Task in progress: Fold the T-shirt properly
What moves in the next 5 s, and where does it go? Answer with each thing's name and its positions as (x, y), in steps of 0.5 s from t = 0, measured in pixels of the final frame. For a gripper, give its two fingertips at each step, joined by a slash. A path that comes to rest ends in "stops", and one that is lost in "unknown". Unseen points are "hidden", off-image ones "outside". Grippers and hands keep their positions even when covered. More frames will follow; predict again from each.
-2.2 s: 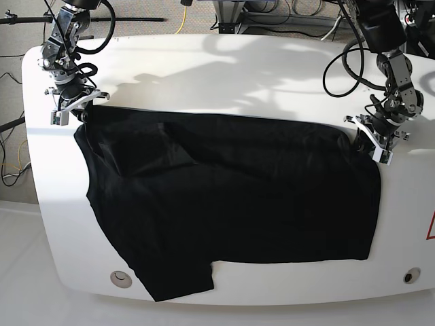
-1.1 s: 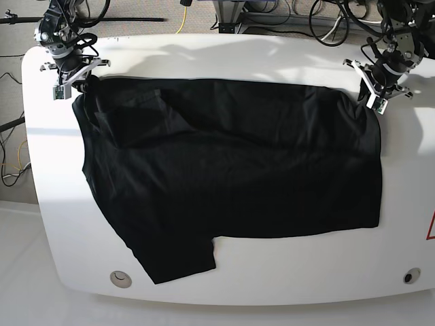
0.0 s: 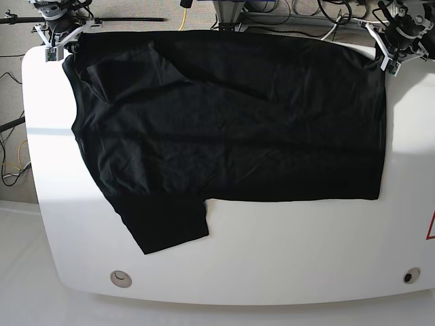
robot's left gripper: (380, 62)/(379, 62) (380, 55)/(379, 54) (379, 55)/(378, 55) (383, 57)/(378, 54) (397, 68)/(376, 58) (407, 92)/(386, 84) (415, 137)/(393, 130) (380, 179)/(360, 170) (379, 197)/(359, 191) (380, 206)/(361, 203) (380, 191)/(363, 192)
robot's right gripper: (77, 51)/(74, 51) (78, 47)/(76, 47) (78, 47)/(76, 47) (79, 46)/(76, 46) (83, 56)/(61, 56) (74, 77)/(52, 78) (70, 118)/(47, 117) (70, 142)/(47, 140) (77, 167)/(57, 162) (97, 202)/(78, 199) (110, 189)/(92, 186)

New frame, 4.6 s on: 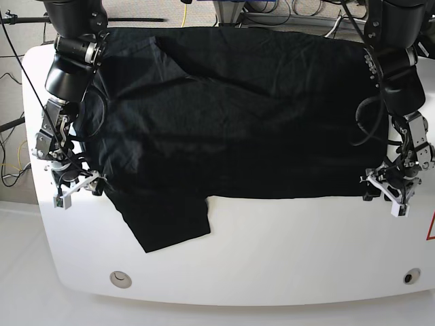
robot's left gripper: (383, 202)/(365, 201) (379, 193)/(363, 193) (384, 194)/(367, 195) (383, 193)/(366, 194) (371, 191)/(371, 191) (379, 194)/(367, 194) (379, 190)/(374, 191) (383, 203)/(382, 203) (386, 207)/(385, 207) (395, 194)/(395, 194) (396, 195)/(388, 194)
robot's right gripper: (99, 195)/(80, 192) (110, 191)/(92, 187) (114, 200)/(96, 195) (114, 199)/(98, 193) (113, 197)/(104, 194) (112, 197)/(111, 197) (111, 195)/(111, 195) (99, 201)/(98, 201) (90, 213)/(89, 212) (92, 199)/(91, 199) (93, 202)/(92, 202)

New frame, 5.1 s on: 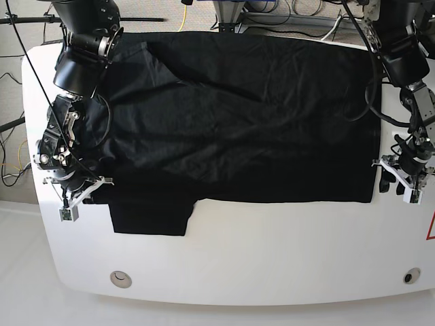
robot's left gripper: (398, 195)/(384, 193) (400, 200)/(379, 199) (392, 194)/(372, 194) (386, 194)/(366, 194) (382, 188)/(361, 189) (374, 188)/(364, 189) (374, 188)/(358, 189) (372, 189)/(360, 190) (366, 189)/(365, 189) stops

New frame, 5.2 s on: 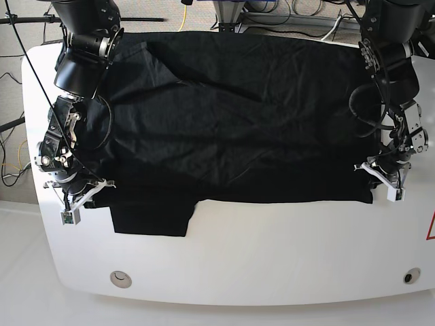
black T-shirt: (216, 122) (216, 120) (214, 114) (215, 109) (219, 101) (222, 94) (222, 90) (222, 88) (218, 84) stops
robot's left gripper: (368, 189)/(367, 190) (376, 176)/(375, 176) (373, 158)/(372, 158) (381, 155)/(381, 155) (384, 142)/(383, 141) (392, 133)/(392, 133) (390, 129)/(389, 129) (395, 126)/(394, 125) (397, 118)/(396, 118) (400, 114)/(393, 113) (407, 119)/(388, 115)
robot's right gripper: (93, 207)/(92, 207) (95, 193)/(94, 193) (95, 179)/(94, 179) (94, 163)/(93, 163) (92, 148)/(91, 148) (93, 136)/(92, 137) (93, 136)/(92, 137) (93, 133)/(92, 133) (94, 129)/(93, 129) (96, 125)/(94, 125) (107, 121)/(94, 124)

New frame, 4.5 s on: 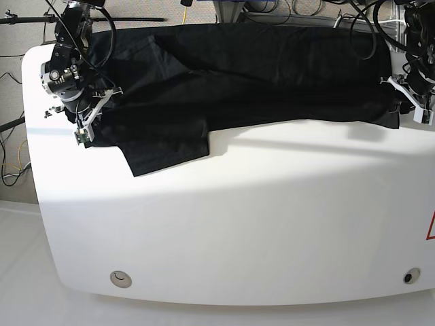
black T-shirt: (217, 83) (217, 83) (217, 83) (217, 83) (217, 83) (217, 83) (216, 82) (216, 82) (216, 82) (216, 82) (216, 95)
robot's left gripper: (401, 115)/(393, 113) (407, 119)/(388, 115) (408, 120)/(387, 115) (406, 120)/(385, 115) (399, 121)/(391, 119) (386, 112)/(378, 110) (390, 120)/(381, 118) (404, 109)/(395, 107) (397, 81)/(388, 79) (377, 86)/(368, 84) (360, 98)/(351, 95)
robot's right gripper: (97, 125)/(93, 125) (107, 121)/(94, 124) (117, 139)/(93, 142) (128, 162)/(105, 165) (129, 173)/(107, 173) (131, 161)/(109, 161) (126, 159)/(103, 160) (107, 161)/(81, 165) (112, 116)/(86, 121) (130, 100)/(105, 106) (137, 104)/(113, 108)

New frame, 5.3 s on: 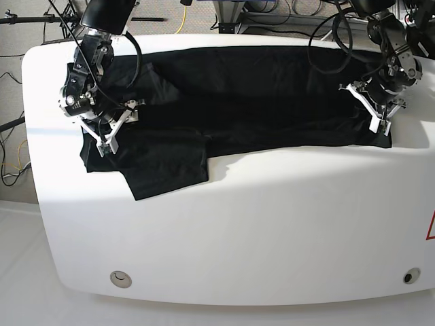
black T-shirt: (216, 108) (217, 122) (217, 132) (220, 130) (226, 124) stops
robot's left gripper: (356, 113)/(347, 111) (355, 130)/(346, 128) (355, 142)/(347, 140) (357, 145)/(349, 143) (376, 145)/(367, 142) (381, 159)/(371, 156) (427, 151)/(417, 150) outside/(430, 135) (433, 129)/(423, 128) stops
robot's right gripper: (137, 116)/(113, 120) (138, 132)/(115, 135) (136, 139)/(113, 141) (135, 140)/(113, 142) (127, 147)/(102, 150) (125, 161)/(100, 165) (158, 198)/(133, 206) (172, 210)/(149, 216) (159, 204)/(138, 209) (172, 196)/(151, 203) (170, 198)/(163, 200)

